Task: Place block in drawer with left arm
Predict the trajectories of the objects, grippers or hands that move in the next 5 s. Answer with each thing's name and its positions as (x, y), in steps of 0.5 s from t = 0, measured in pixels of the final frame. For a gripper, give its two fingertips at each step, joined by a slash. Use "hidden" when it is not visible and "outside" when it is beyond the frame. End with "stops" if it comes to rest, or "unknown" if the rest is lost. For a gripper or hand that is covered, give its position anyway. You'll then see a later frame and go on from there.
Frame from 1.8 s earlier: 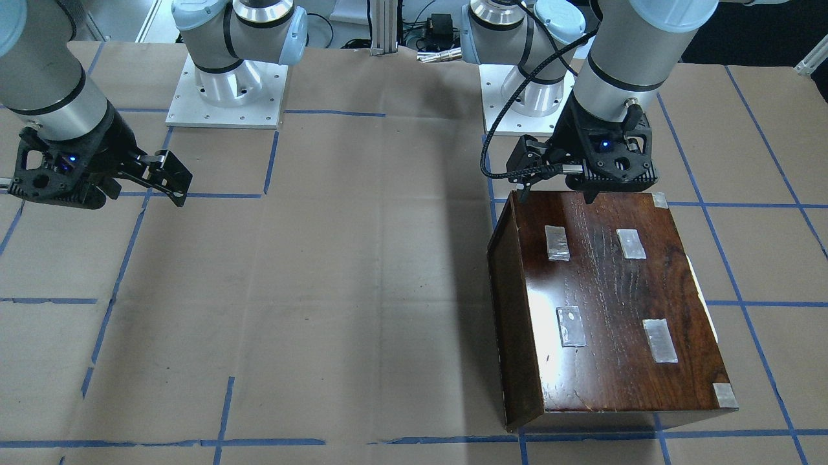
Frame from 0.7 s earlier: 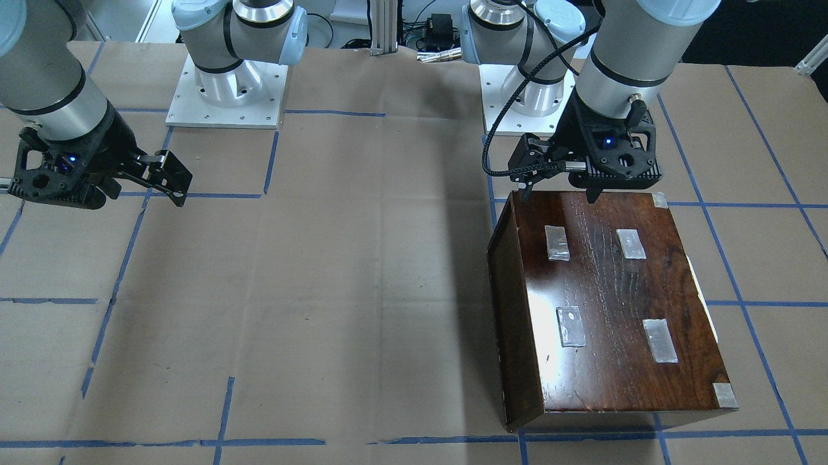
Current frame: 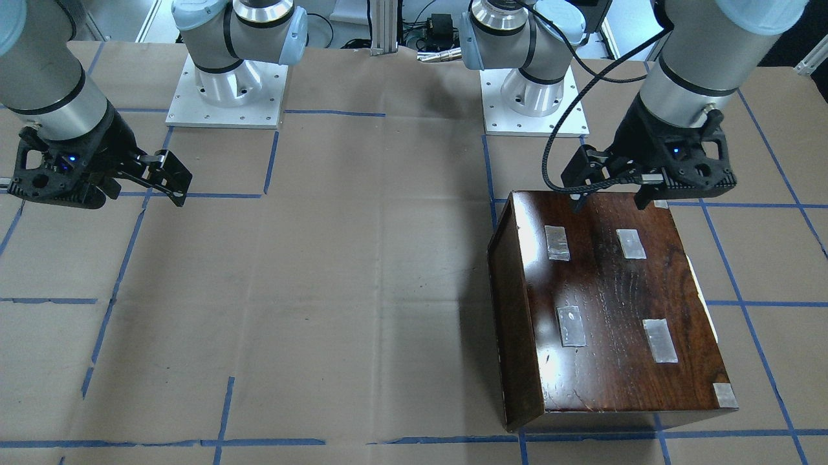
robot's left gripper: (647, 206)/(588, 209) (727, 211)/(670, 214) (778, 216)/(725, 216) (784, 234)/(735, 232) (775, 254)/(729, 251) (753, 273)/(713, 268) (740, 285)/(702, 280) (734, 294)/(697, 289) (732, 300)/(695, 295) (727, 306)/(690, 302) (730, 308)/(693, 303)

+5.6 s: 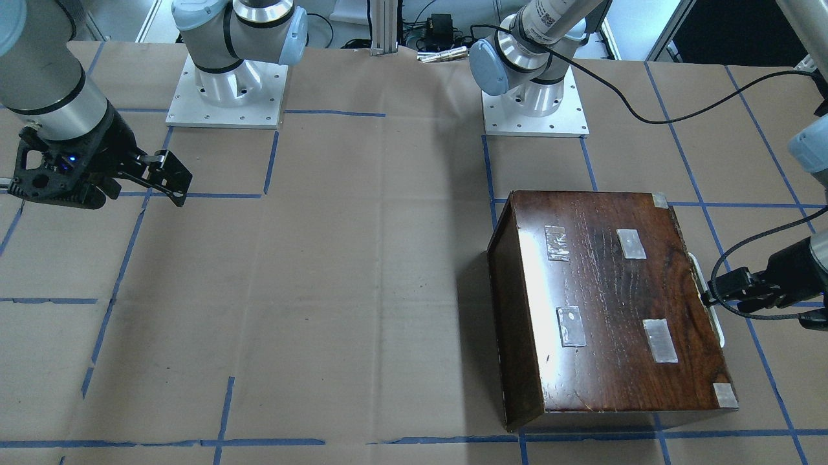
light wooden drawer: (635, 307) (649, 307) (663, 307) (675, 307) (685, 307) (696, 307) (704, 307) stops
robot's left gripper: (739, 311)/(700, 305) (756, 305)/(718, 299) (766, 305)/(728, 299) (778, 302)/(738, 298) (791, 299)/(751, 297) (799, 296)/(758, 294) (812, 292)/(768, 291) (823, 290)/(777, 289) outside/(794, 285) outside/(823, 287) outside

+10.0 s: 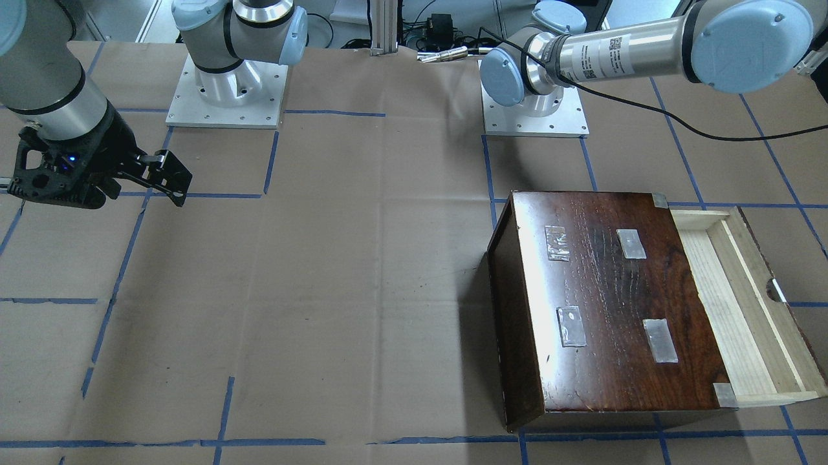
yellow block: hidden hidden hidden (827, 232) (787, 243) (754, 253) (732, 261) (723, 268) (716, 272) (711, 274) (706, 276)
robot's left gripper: outside outside outside outside/(809, 235) (787, 240)/(759, 243) (758, 249)/(730, 251) (736, 257)/(708, 257) (725, 266)/(697, 266) (743, 266)/(700, 267) (770, 257)/(717, 258) (775, 229)/(721, 232)

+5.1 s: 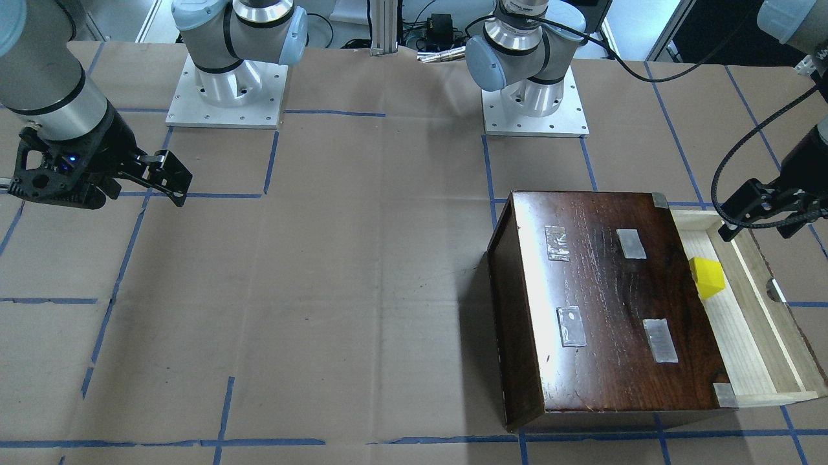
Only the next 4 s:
robot's left gripper: (767, 221)/(713, 224) (714, 194)/(660, 200) (644, 178)/(589, 184) (595, 172)/(538, 176) (579, 173)/(522, 175) (574, 175)/(516, 177) (575, 172)/(516, 167) stops

